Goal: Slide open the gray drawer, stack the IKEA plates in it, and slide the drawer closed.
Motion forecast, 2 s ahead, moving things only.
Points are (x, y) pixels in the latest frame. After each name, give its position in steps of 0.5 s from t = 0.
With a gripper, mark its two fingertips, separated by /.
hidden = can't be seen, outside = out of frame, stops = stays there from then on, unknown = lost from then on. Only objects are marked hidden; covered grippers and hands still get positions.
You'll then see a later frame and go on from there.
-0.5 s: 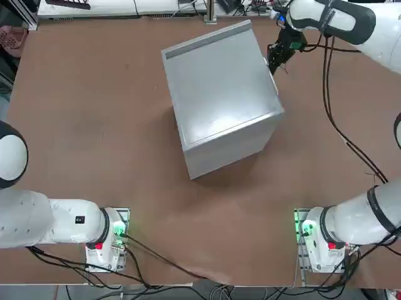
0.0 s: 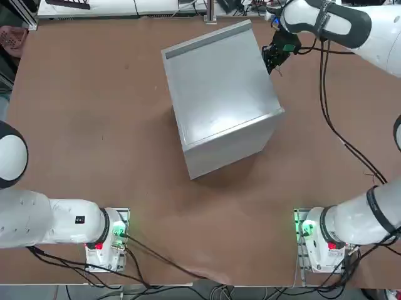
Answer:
right gripper: (261, 70)/(266, 76) (261, 69)/(266, 74) (284, 53)/(295, 55) (307, 37)/(323, 36) (319, 29)/(337, 26)

